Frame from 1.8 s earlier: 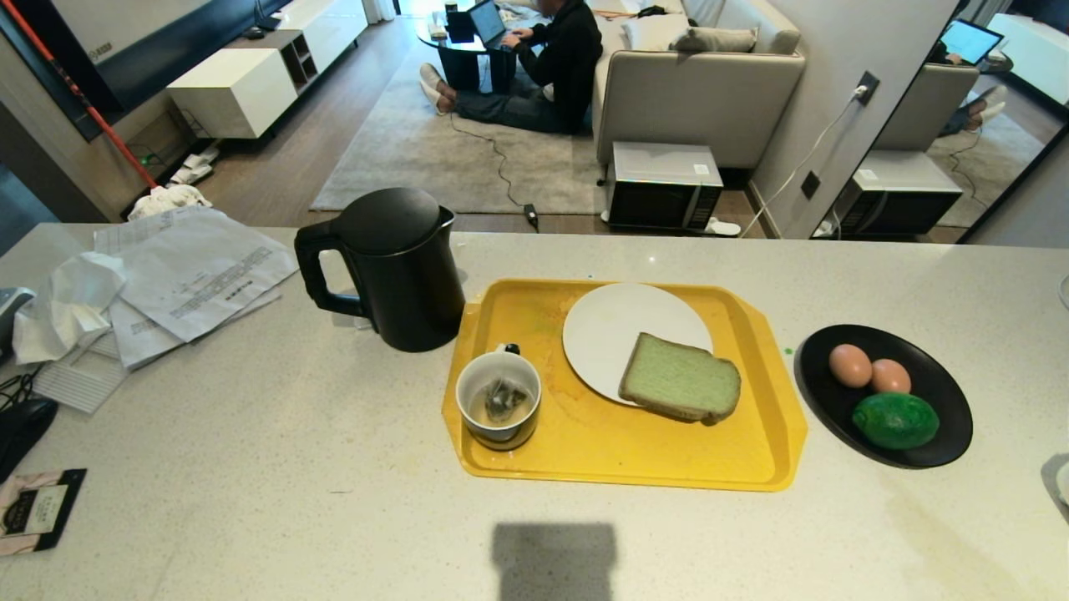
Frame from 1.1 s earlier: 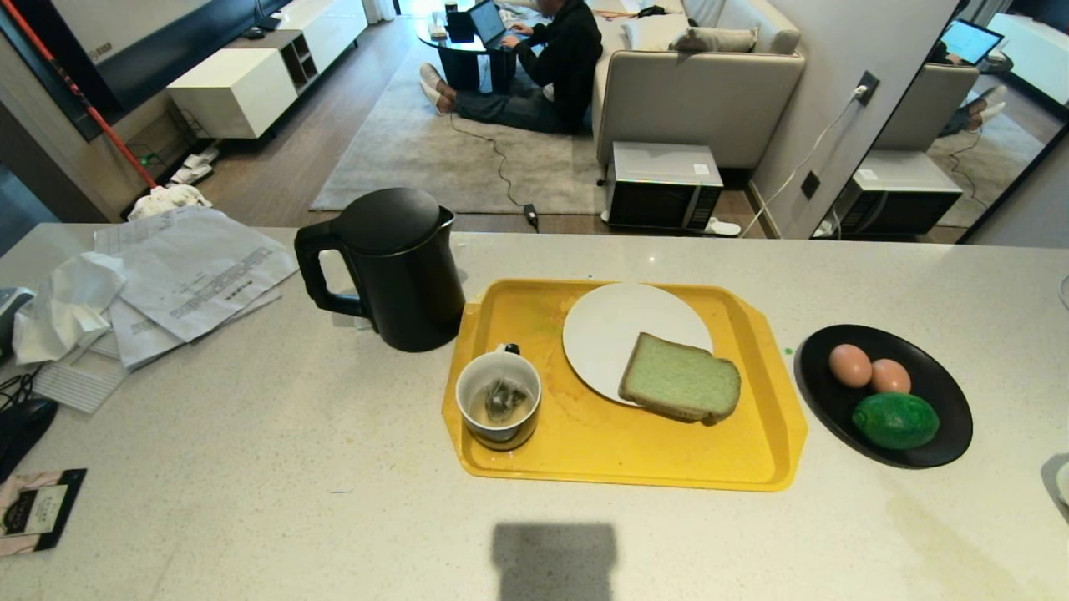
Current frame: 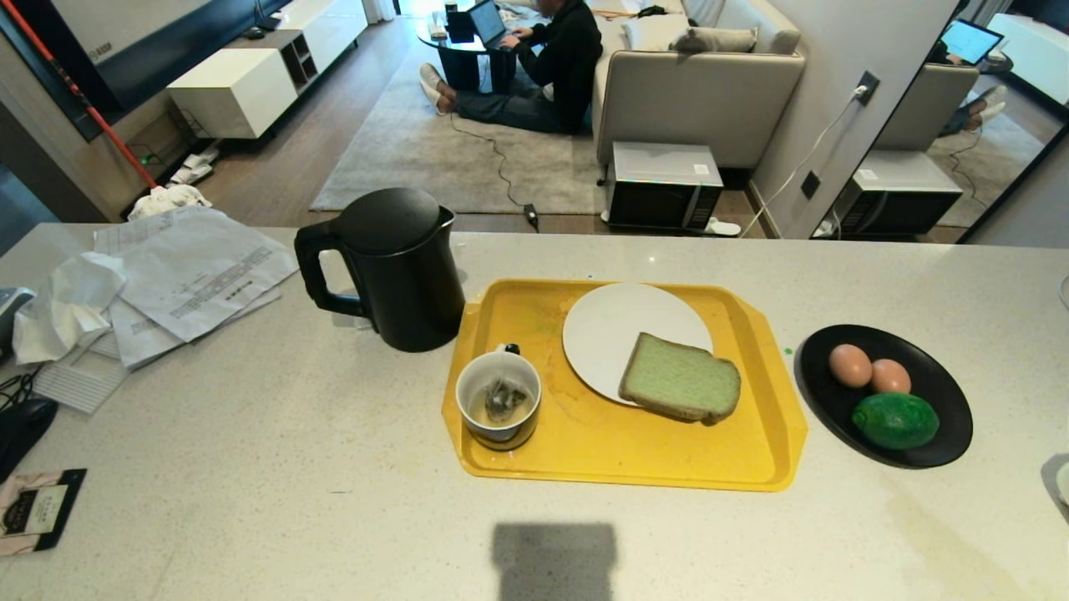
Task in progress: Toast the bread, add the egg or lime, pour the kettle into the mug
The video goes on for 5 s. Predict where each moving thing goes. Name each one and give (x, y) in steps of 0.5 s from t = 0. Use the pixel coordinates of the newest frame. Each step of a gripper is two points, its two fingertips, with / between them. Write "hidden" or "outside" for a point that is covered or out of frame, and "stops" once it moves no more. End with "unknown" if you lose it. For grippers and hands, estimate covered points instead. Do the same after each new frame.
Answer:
green bread slice: (680, 377) (686, 366) (695, 347) (705, 328) (708, 322) stops
robot's right gripper: outside outside outside outside outside outside outside (1049, 365)/(1050, 366) (952, 372)/(955, 375) (868, 328)/(890, 374) (775, 329)/(810, 388)

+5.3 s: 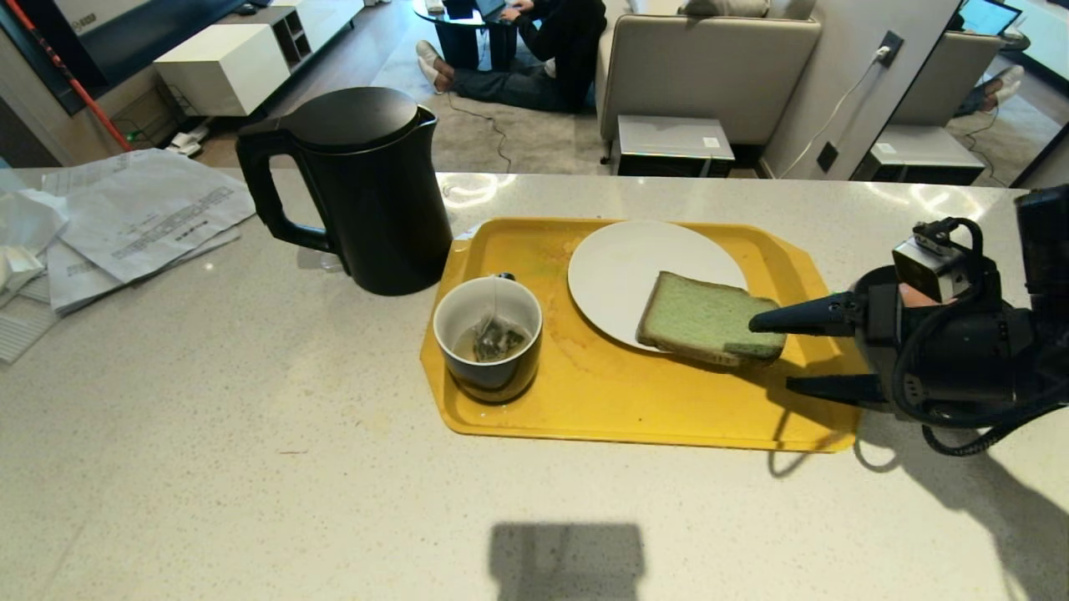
green bread slice: (710, 321) (710, 321) (710, 321) (710, 321) (708, 319) (712, 313) (771, 305) (937, 299) (1059, 294) hidden hidden
robot's right gripper: (742, 319)/(780, 378) (720, 314)/(760, 372) (716, 300)/(756, 360) (711, 295)/(751, 355) (713, 305)/(743, 349) (731, 328)/(732, 330) (771, 302)/(773, 304) (957, 267)/(959, 268) outside outside outside

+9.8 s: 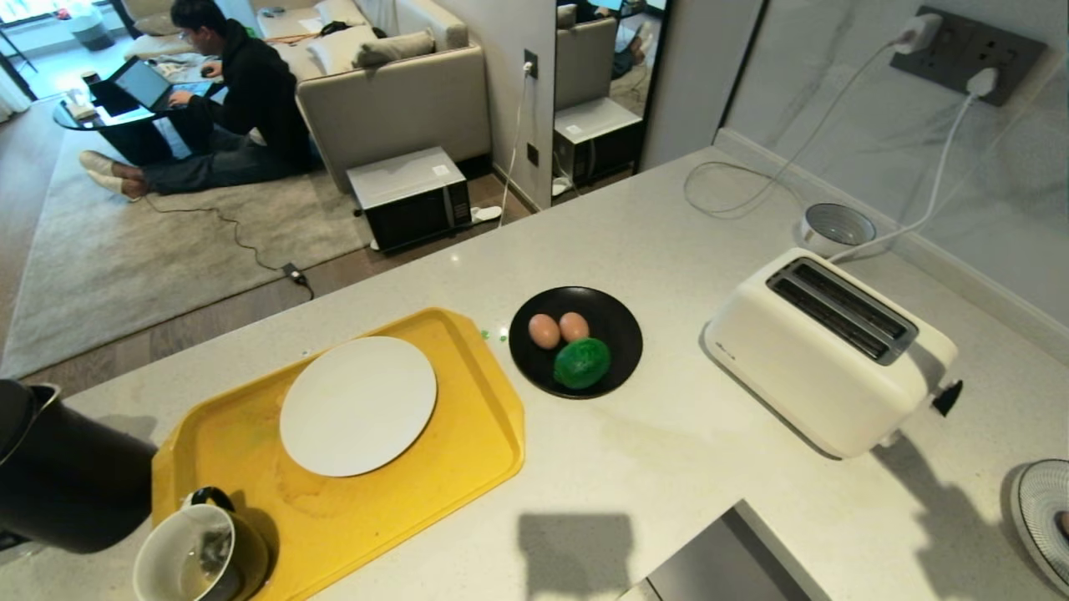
green bread slice: hidden hidden (989, 232) (902, 229) (865, 250) (848, 268) (842, 279) (824, 285) (812, 287) stops
black toaster lever: (947, 397) (914, 385) stops
robot's right gripper: outside outside outside (933, 227)/(935, 225) (891, 247)/(893, 246) (880, 266)/(882, 265) (877, 275)/(880, 274) (861, 292)/(892, 265) (866, 305)/(918, 260) (946, 327)/(948, 325) (912, 353)/(913, 352)

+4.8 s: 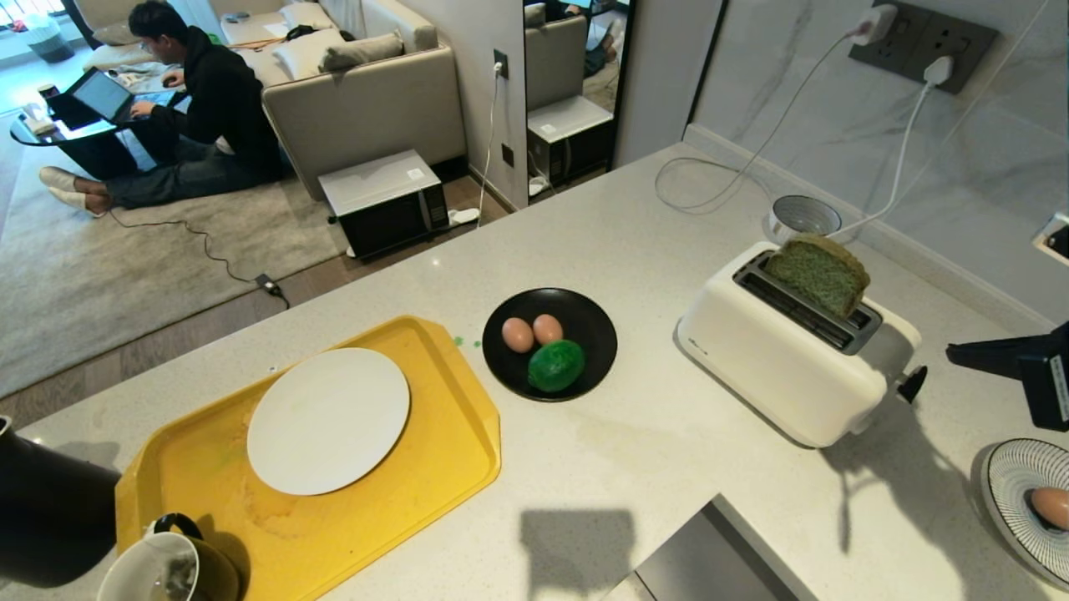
green bread slice: (812, 287) (812, 287) (812, 287) (811, 288) (806, 294) (802, 300) stops
black toaster lever: (912, 384) (912, 384) (912, 384) (909, 385) (900, 392) (890, 399) stops
robot's right gripper: (937, 348)/(938, 347) (901, 357)/(902, 357) (911, 372)/(912, 371) (898, 375)/(899, 375) (887, 376)/(888, 376) (878, 387)/(879, 387) (872, 391)/(873, 391) (873, 390)/(874, 389) (875, 391)/(876, 391) stops

